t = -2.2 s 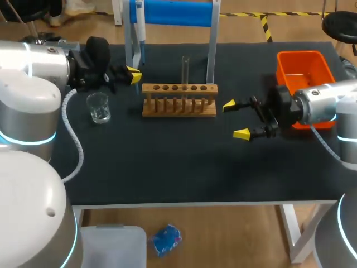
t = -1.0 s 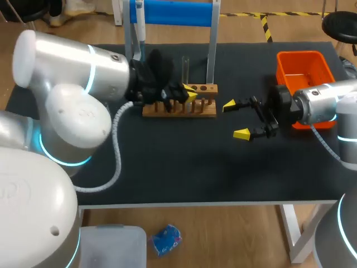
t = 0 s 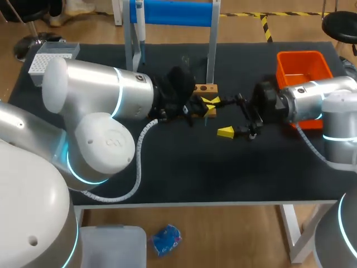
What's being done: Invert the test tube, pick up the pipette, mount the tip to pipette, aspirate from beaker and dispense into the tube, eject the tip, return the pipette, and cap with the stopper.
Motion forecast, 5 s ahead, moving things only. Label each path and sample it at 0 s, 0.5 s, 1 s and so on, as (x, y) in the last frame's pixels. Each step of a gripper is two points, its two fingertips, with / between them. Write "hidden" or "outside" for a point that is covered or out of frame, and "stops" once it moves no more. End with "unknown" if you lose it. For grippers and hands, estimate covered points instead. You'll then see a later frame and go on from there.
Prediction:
translucent blue pipette tip: (206, 116) (207, 116) (207, 115) (207, 115) (207, 114) (207, 114) (214, 116) (223, 117) (229, 119) (239, 121) (246, 122)
robot's left gripper: (212, 106)/(213, 107) (212, 106)/(213, 108) (212, 106)/(213, 107) (212, 105)/(213, 107) (211, 104)/(213, 105) (208, 95)/(215, 106) (178, 72)/(195, 94) (162, 64)/(181, 84) (156, 58)/(176, 76) (147, 42)/(168, 56) (144, 36)/(167, 48)
robot's right gripper: (215, 131)/(206, 108) (202, 126)/(195, 108) (198, 120)/(193, 110) (196, 118)/(193, 111) (195, 116)/(195, 114) (195, 115)/(194, 113) (203, 119)/(203, 118) (215, 122)/(214, 121) (215, 122)/(214, 120) (229, 124)/(228, 123) (235, 126)/(235, 124)

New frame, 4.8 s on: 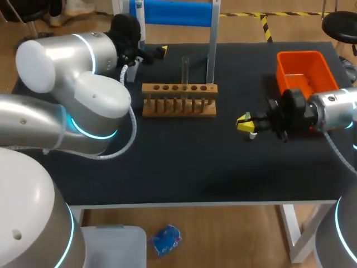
robot's left gripper: (142, 36)/(165, 47) (145, 37)/(168, 48) (132, 27)/(157, 33) (128, 21)/(151, 24) (130, 17)/(146, 19) (132, 15)/(146, 17) (132, 15)/(146, 16) (133, 16)/(146, 17) (136, 16)/(143, 17) (136, 12)/(143, 12) outside/(144, 0)

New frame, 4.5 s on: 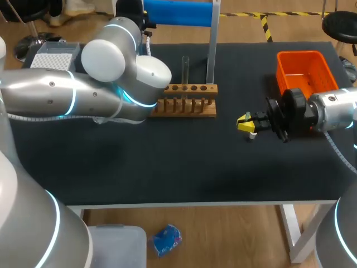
white and blue pipette: (140, 23) (142, 20) (144, 17) (146, 14) (160, 29) (168, 45) (168, 46) (188, 55) (202, 59) (208, 57) (209, 54)
robot's left gripper: (136, 12)/(143, 12) outside/(144, 0) outside (147, 1)/(153, 5) (162, 19)/(168, 25) (170, 36)/(175, 42) (171, 37)/(175, 43) (194, 48)/(197, 55) (208, 49)/(210, 56) (214, 47)/(216, 54) (215, 45)/(216, 52)

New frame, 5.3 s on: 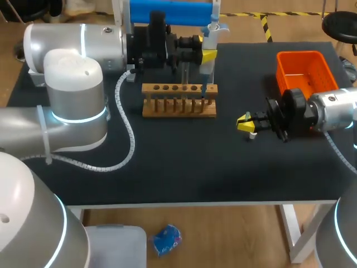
translucent blue pipette tip: (246, 122) (231, 119) (216, 116) (212, 113) (208, 110) (204, 107) stops
robot's right gripper: (236, 126)/(235, 124) (228, 125)/(227, 123) (207, 119)/(206, 118) (195, 113)/(195, 112) (196, 110)/(196, 109) (196, 111)/(196, 109) (195, 111)/(194, 110) (193, 108)/(193, 106) (195, 109)/(194, 107) stops

